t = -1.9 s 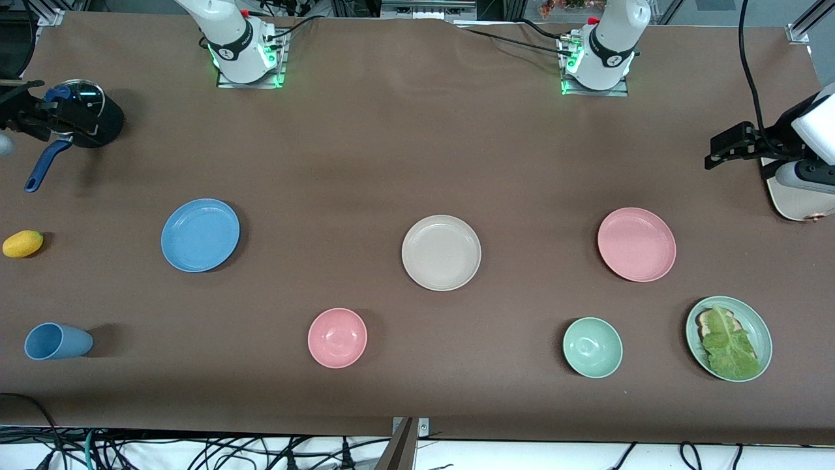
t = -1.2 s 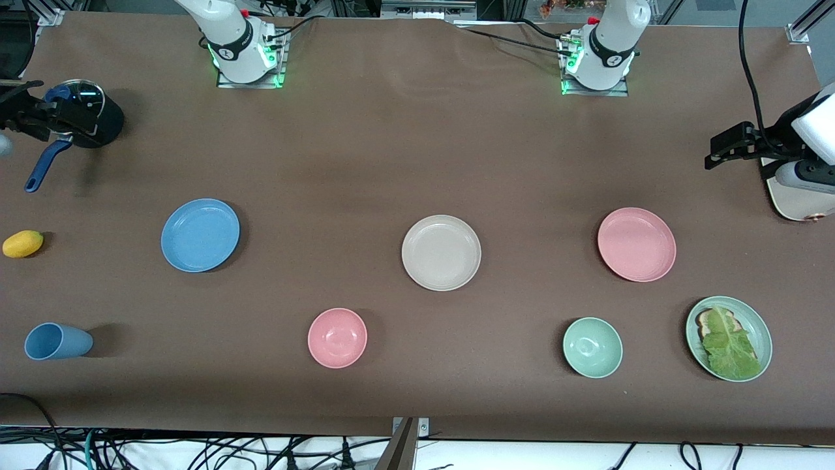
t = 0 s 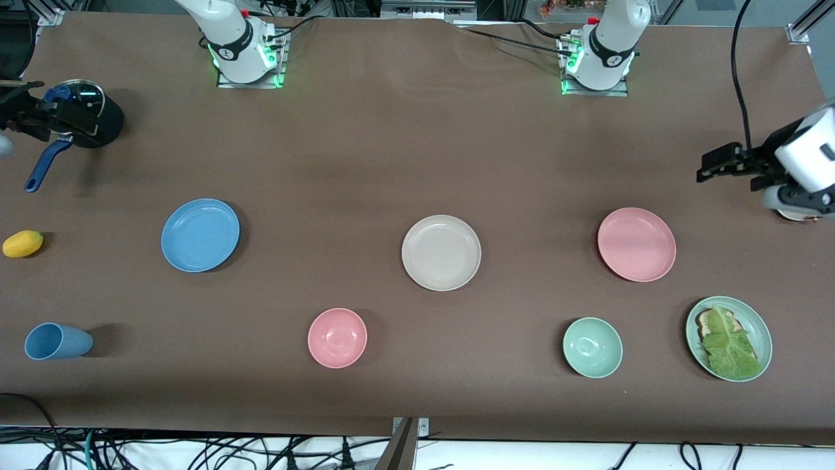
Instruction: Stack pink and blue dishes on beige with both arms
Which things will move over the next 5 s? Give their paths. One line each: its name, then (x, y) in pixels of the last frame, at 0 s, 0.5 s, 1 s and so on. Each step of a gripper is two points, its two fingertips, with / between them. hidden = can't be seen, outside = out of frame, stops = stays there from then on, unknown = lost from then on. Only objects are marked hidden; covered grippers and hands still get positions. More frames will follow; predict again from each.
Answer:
robot's left gripper: (700, 176)/(750, 184) (674, 213)/(716, 218) (697, 240)/(732, 245) (682, 260)/(713, 266) (674, 262)/(703, 272) (668, 259)/(696, 270) (658, 249)/(681, 261) (668, 243)/(691, 254) (662, 241)/(683, 250) (661, 243)/(674, 247) (663, 244)/(664, 244)

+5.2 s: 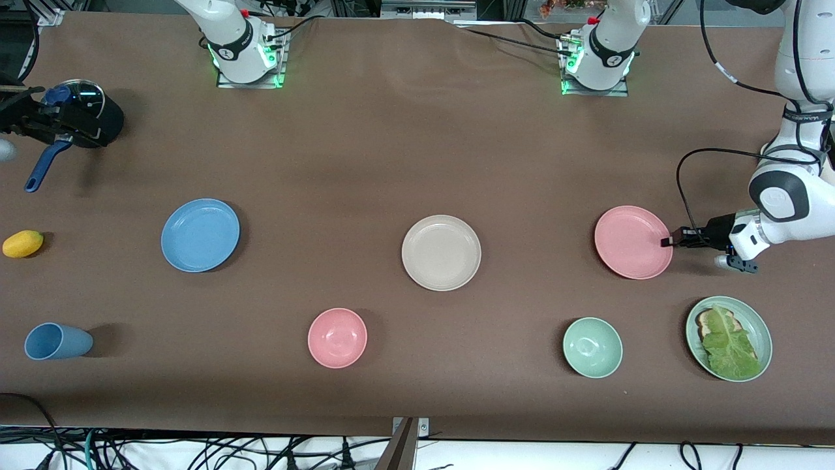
pink plate: (634, 242) (633, 242) (609, 247) (561, 253) (515, 256) (477, 257) (456, 258) (448, 258) stops
robot's left gripper: (663, 244)/(664, 244) (666, 243)/(667, 243) (651, 244)/(653, 244) (594, 247)/(595, 247) (554, 249)/(556, 249) (513, 250)/(515, 250) (487, 251)/(489, 251) (484, 255)/(486, 255) (480, 253)/(484, 254) (471, 255)/(494, 256) (507, 263)/(544, 269)

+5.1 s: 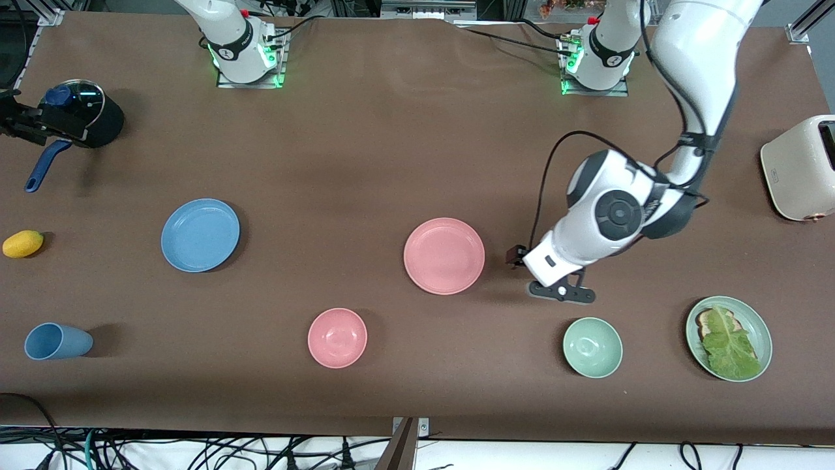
blue plate: (201, 235) (201, 235) (201, 235) (201, 235) (201, 235) (199, 235) (233, 239) (277, 243) (322, 248) (393, 253) (437, 259)
robot's left gripper: (516, 264)/(554, 270) (590, 269)/(632, 281) (673, 256)/(720, 267) (699, 236)/(749, 247) (711, 204)/(766, 216) (698, 171)/(752, 184) (702, 162)/(758, 171) (701, 158)/(754, 164) stops
robot's right gripper: (47, 141)/(93, 144) (48, 151)/(96, 156) (99, 200)/(140, 204) (131, 221)/(162, 225) (145, 230)/(170, 233) (161, 230)/(169, 231) (165, 231)/(167, 231) (179, 236)/(180, 236) (263, 238)/(264, 238) (365, 244)/(366, 244) (401, 247)/(402, 247)

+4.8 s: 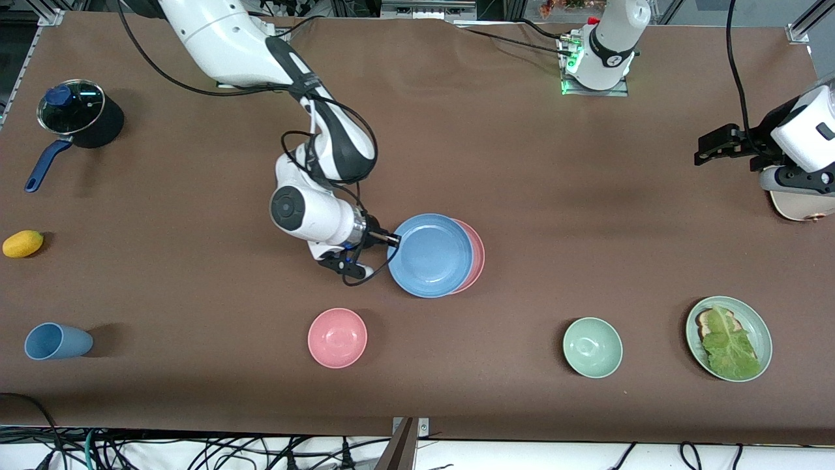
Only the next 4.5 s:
blue plate: (431, 256) (443, 261) (449, 257) (448, 252) stops
robot's right gripper: (393, 242)/(394, 242) (407, 248)/(408, 248) (413, 245)/(414, 245) (412, 240)/(414, 241) (406, 242)/(409, 243) (369, 242)/(395, 248) (253, 244)/(294, 252) (128, 194)/(175, 200) (69, 152)/(120, 159) (79, 149)/(129, 154)

